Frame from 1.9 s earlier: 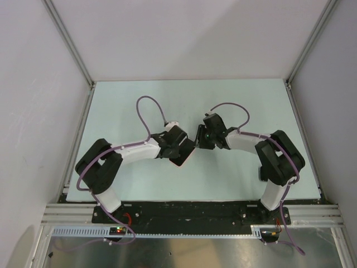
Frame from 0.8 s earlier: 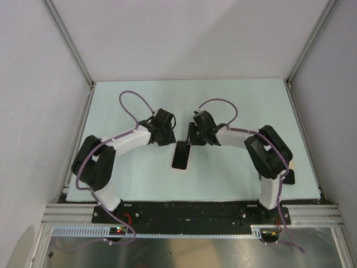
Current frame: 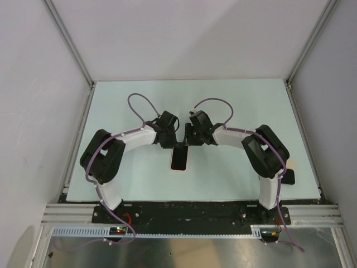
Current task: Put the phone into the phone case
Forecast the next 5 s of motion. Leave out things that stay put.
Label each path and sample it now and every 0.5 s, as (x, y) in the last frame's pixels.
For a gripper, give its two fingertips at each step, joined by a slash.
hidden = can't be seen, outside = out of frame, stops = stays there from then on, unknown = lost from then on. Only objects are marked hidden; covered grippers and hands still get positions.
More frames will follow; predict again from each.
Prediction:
black phone: (179, 156) (179, 156) (179, 156) (179, 156) (179, 156) (176, 143) (170, 134) (165, 128) stops
pink phone case: (179, 156) (179, 156) (179, 156) (179, 156) (179, 156) (176, 144) (170, 135) (165, 129) stops
robot's left gripper: (173, 147)/(176, 147) (174, 148)/(176, 148) (174, 147)/(176, 147) (169, 153)/(187, 154) (172, 158)/(189, 160) (171, 148)/(184, 149) (160, 131)/(173, 131) (157, 129)/(173, 130) (173, 120)/(191, 121) (183, 131)/(201, 133) (184, 131)/(202, 133)
robot's right gripper: (183, 144)/(189, 144) (184, 145)/(189, 144) (182, 144)/(191, 144) (193, 126)/(206, 129) (203, 129)/(216, 133) (205, 130)/(219, 134) (217, 133)/(231, 138) (228, 133)/(244, 141) (268, 142)/(279, 160) (284, 168)/(290, 189) (287, 167)/(289, 187)

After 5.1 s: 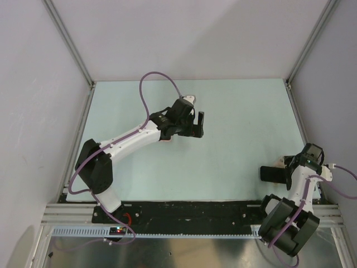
black phone: (277, 175) (277, 175) (268, 164) (253, 164) (251, 164) (251, 164) (243, 161) (223, 154) (215, 151) stops
beige phone case: (282, 172) (282, 172) (273, 157) (248, 160) (246, 160) (246, 160) (240, 158) (223, 152) (216, 150) stops
robot's left gripper: (184, 131)/(202, 133) (184, 131)/(202, 133) (183, 129)/(201, 131) (176, 141)/(194, 142) (178, 148)/(196, 147) (198, 154)/(214, 154) (198, 158)/(214, 158) (182, 160)/(198, 157) (190, 154)/(206, 147) (199, 150)/(217, 144) (204, 151)/(221, 146)
robot's right gripper: (287, 165)/(289, 185) (284, 165)/(286, 184) (271, 147)/(278, 163) (233, 136)/(245, 149) (245, 133)/(256, 148) (271, 153)/(277, 169) (254, 153)/(261, 167) (218, 150)/(226, 164) (235, 140)/(244, 154) (243, 142)/(253, 153) (247, 141)/(257, 152)

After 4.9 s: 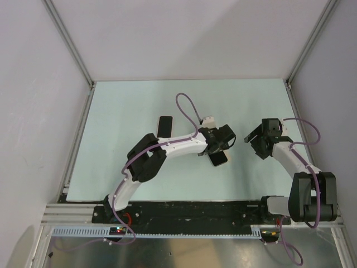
black phone: (215, 152) (215, 152) (214, 151) (201, 149) (190, 150) (182, 154) (178, 156) (177, 156) (176, 154) (178, 152) (182, 156)
beige phone case: (217, 150) (217, 150) (217, 150) (217, 150) (214, 149) (210, 148) (207, 146) (196, 149) (189, 150) (193, 149) (197, 150)
robot's left gripper: (204, 151)/(221, 146) (205, 151)/(221, 147) (206, 151)/(221, 147) (194, 146)/(208, 143) (178, 148)/(192, 145) (173, 152)/(186, 149) (171, 153)/(185, 150) (171, 154)/(184, 151) (169, 154)/(182, 151) (172, 150)/(185, 146) (175, 154)/(189, 152)
robot's right gripper: (247, 141)/(257, 152) (246, 140)/(256, 151) (245, 141)/(255, 152) (232, 140)/(245, 148) (212, 149)/(228, 152) (205, 152)/(222, 150) (199, 149)/(213, 148) (186, 149)/(196, 154) (182, 148)/(189, 156) (184, 143)/(188, 153) (192, 149)/(202, 157)

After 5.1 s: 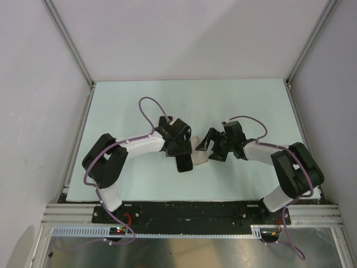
black phone: (183, 157) (187, 157) (193, 150) (194, 150) (195, 149) (195, 148) (194, 148) (194, 148) (193, 150) (192, 153) (192, 154)
beige phone case: (198, 150) (199, 150) (197, 150) (197, 150) (196, 150) (195, 149) (195, 149) (195, 149) (194, 151) (192, 154) (192, 155)
robot's left gripper: (176, 155)/(190, 153) (180, 155)/(193, 151) (187, 148)/(199, 144) (186, 148)/(199, 144) (187, 146)/(201, 142) (185, 145)/(200, 141) (176, 128)/(184, 125) (179, 133)/(184, 132) (183, 136)/(186, 135) (185, 139)/(188, 138) (178, 138)/(184, 136)
robot's right gripper: (197, 149)/(209, 157) (207, 149)/(219, 154) (208, 148)/(215, 151) (207, 148)/(214, 151) (206, 148)/(215, 151) (208, 149)/(216, 151) (219, 155)/(221, 156) (214, 160)/(215, 161) (207, 160)/(208, 160) (204, 159)/(204, 160) (209, 156)/(210, 156)

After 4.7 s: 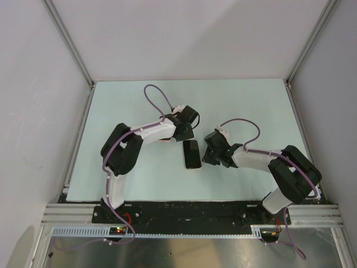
robot's left gripper: (183, 139)/(190, 137) (176, 146)/(179, 146) (182, 157)/(182, 157) (182, 157)/(182, 157) (179, 155)/(181, 155) (183, 157)/(186, 156) (185, 159)/(187, 159) (185, 159)/(185, 159) stops

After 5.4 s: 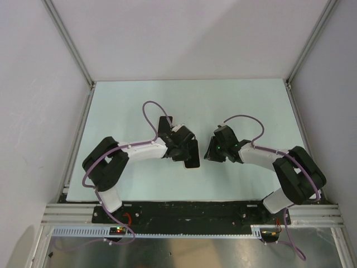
robot's left gripper: (186, 160)/(186, 160) (184, 155)/(188, 154) (181, 137)/(184, 137) (182, 141)/(184, 140) (185, 141)/(185, 141) (186, 140)/(186, 140) (183, 139)/(184, 139) (176, 143)/(179, 142) (177, 146)/(180, 146) (179, 144)/(180, 144) (180, 145)/(180, 145)
robot's right gripper: (205, 157)/(209, 158) (203, 145)/(208, 146) (198, 141)/(204, 143) (197, 142)/(203, 143) (193, 142)/(199, 143) (192, 142)/(199, 143) (192, 142)/(198, 143) (190, 143)/(197, 143) (187, 143)/(193, 143) stops

